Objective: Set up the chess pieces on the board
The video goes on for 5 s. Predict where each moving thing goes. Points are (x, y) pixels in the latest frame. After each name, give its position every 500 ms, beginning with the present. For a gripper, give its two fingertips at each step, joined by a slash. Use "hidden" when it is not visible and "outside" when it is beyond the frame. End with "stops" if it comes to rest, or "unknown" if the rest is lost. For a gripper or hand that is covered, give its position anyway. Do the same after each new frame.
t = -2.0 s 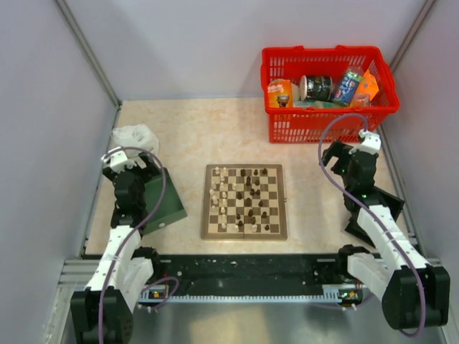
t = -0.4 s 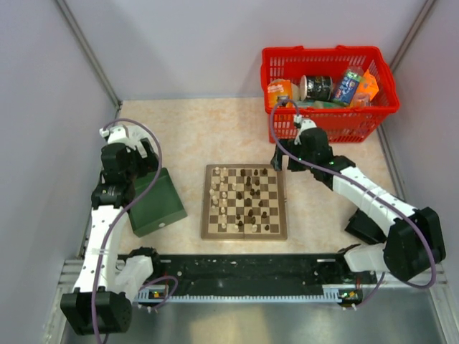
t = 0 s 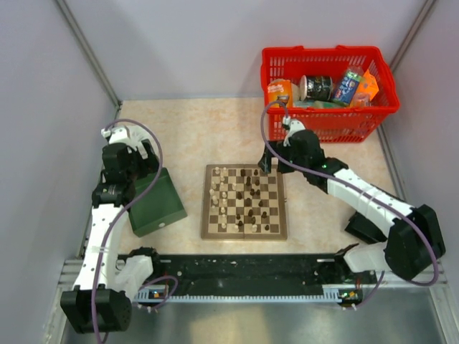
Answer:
robot's right gripper: (258, 165)/(281, 161) (254, 172)/(277, 167) (244, 189)/(262, 183) (249, 185)/(261, 181) (254, 169)/(272, 166) (238, 167)/(251, 163) (250, 170)/(264, 166) (265, 209)/(277, 206) (264, 217)/(274, 215) (263, 217)/(272, 215) (262, 216)/(270, 214)

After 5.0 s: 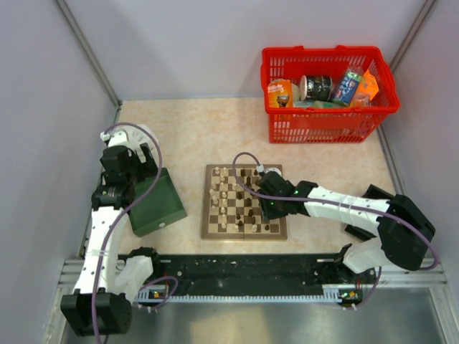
dark chess rook: (264, 214) (264, 214) (264, 214) hidden hidden hidden hidden hidden (272, 171) stops
robot's left gripper: (128, 172)/(153, 163) (128, 172)/(153, 163) (128, 172)/(153, 163) (128, 172)/(153, 163) (128, 172)/(153, 163) (133, 179)/(157, 170) stops
robot's right gripper: (262, 217)/(270, 215) (262, 214)/(267, 212) (263, 214)/(267, 213) (264, 211)/(267, 211) (279, 179)/(282, 178) (275, 172)/(277, 172) (271, 171)/(274, 171) (271, 170)/(274, 170) (268, 167)/(275, 166) (261, 154)/(279, 152) (253, 160)/(278, 159)

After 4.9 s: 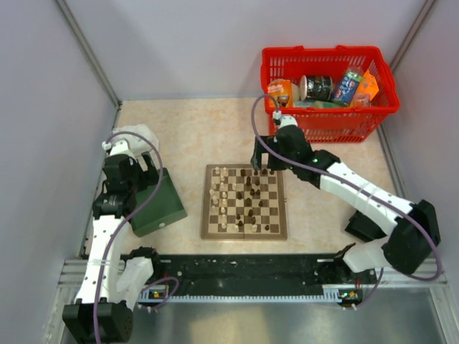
robot's right gripper: (252, 161)/(276, 159) (247, 165)/(269, 162) (235, 182)/(249, 177) (234, 170)/(246, 166) (238, 173)/(248, 169) (239, 173)/(245, 170) (241, 172)/(244, 171) (240, 170)/(243, 169) (257, 153)/(261, 152) (276, 174)/(280, 174) (273, 179)/(277, 178)

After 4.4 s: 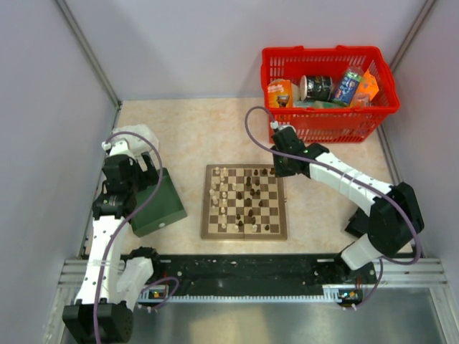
robot's right gripper: (276, 173)/(280, 172) (273, 179)/(277, 178) (272, 177)/(276, 177) (272, 177)/(275, 176) (269, 178)/(277, 177) (262, 174)/(274, 172) (229, 193)/(239, 188) (232, 196)/(240, 192) (236, 196)/(239, 194) (238, 189)/(240, 188) (273, 174)/(275, 174)

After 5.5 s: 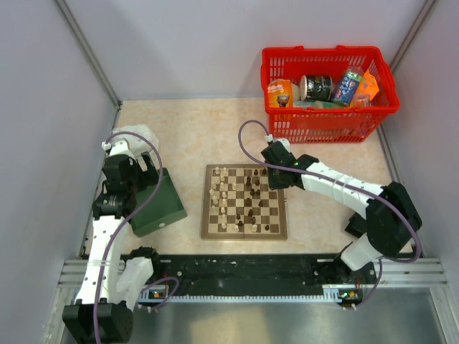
robot's right gripper: (273, 184)/(275, 184) (273, 184)/(275, 184) (273, 184)/(275, 184) (271, 186)/(277, 186) (265, 176)/(277, 175) (245, 180)/(256, 177) (243, 179)/(256, 176) (246, 183)/(259, 179) (243, 190)/(255, 187) (244, 185)/(259, 181) (241, 195)/(254, 192)

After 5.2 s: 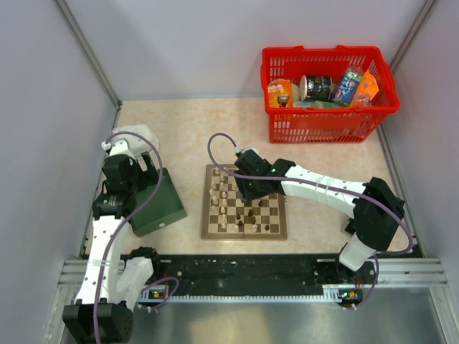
dark chess queen: (248, 202) (248, 202) (248, 202) (248, 202) (248, 202) (248, 202) hidden hidden hidden (274, 193) (273, 194)
robot's right gripper: (242, 199)/(253, 195) (243, 195)/(255, 192) (245, 192)/(256, 189) (243, 200)/(253, 197) (245, 201)/(251, 199) (247, 200)/(249, 199) (261, 182)/(264, 181) (275, 192)/(278, 191) (275, 191)/(277, 191) (273, 191)/(276, 191) (270, 192)/(277, 192)

